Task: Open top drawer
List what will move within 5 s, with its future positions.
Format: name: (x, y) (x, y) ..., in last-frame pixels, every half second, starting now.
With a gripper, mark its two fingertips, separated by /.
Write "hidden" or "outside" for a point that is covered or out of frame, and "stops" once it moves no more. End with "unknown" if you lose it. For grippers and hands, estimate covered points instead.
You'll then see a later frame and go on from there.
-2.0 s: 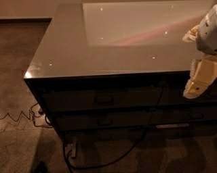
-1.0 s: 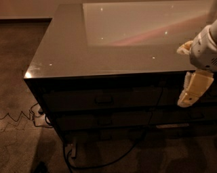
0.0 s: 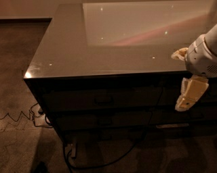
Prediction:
robot gripper: (172, 57)/(177, 109) (159, 63)/(169, 115) (147, 70)/(160, 122) (138, 74)/(154, 126) (138, 74)/(153, 126) (130, 78)/(142, 126) (120, 80)/(133, 124) (115, 80)/(128, 121) (116, 84)/(128, 123) (117, 87)/(128, 125) (120, 83)/(128, 121)

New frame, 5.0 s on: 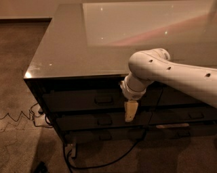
gray drawer with metal handle: (102, 99) (102, 99) (102, 99) (102, 99) (102, 99) (102, 100) (102, 103) (103, 107) (103, 109) (103, 110) (103, 111)
green snack bag: hidden hidden hidden hidden hidden hidden (103, 82) (103, 86) (104, 89) (104, 90) (104, 92)
robot gripper: (120, 83)/(128, 121) (119, 83)/(126, 121) (115, 83)/(122, 120) (116, 84)/(121, 120) (117, 86)/(121, 120) (118, 89)/(121, 117) (119, 96)/(120, 108) (120, 101)/(120, 112) (121, 103)/(122, 116) (122, 105)/(123, 119) (123, 107)/(124, 123)

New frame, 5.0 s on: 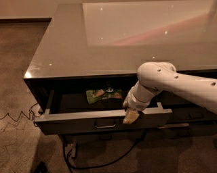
gray drawer with metal handle: (103, 111) (103, 111) (103, 111) (103, 112) (104, 117) (104, 120) (104, 122) (104, 118) (103, 114) stops
green snack bag: (104, 92) (104, 91) (104, 91) (104, 93) (105, 100) (105, 104) (105, 107) (105, 101) (104, 96) (104, 94) (104, 94)
robot gripper: (123, 107)/(124, 123) (125, 107)/(126, 131) (126, 107)/(127, 139) (127, 110)/(128, 144) (129, 121)/(130, 143) (130, 128)/(132, 143) (130, 131)/(132, 146) (129, 120)/(130, 135) (130, 105)/(131, 139) (132, 103)/(133, 145) (133, 108)/(133, 146)

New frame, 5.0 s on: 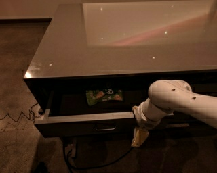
gray drawer with metal handle: (103, 112) (104, 116) (104, 121) (105, 125) (105, 127) (105, 129) (106, 132) (106, 134) (106, 137) stops
green snack bag: (104, 94) (105, 98) (105, 106) (106, 112) (107, 114) (107, 117) (106, 122) (107, 125) (107, 128) stops
robot gripper: (133, 108)/(133, 146) (134, 117)/(134, 140) (136, 129)/(137, 145) (137, 137)/(139, 153) (139, 141)/(140, 158) (148, 142)/(151, 169) (154, 145)/(157, 172) (158, 150)/(162, 172) (161, 155)/(167, 172) (160, 146)/(164, 172) (157, 137)/(159, 172)

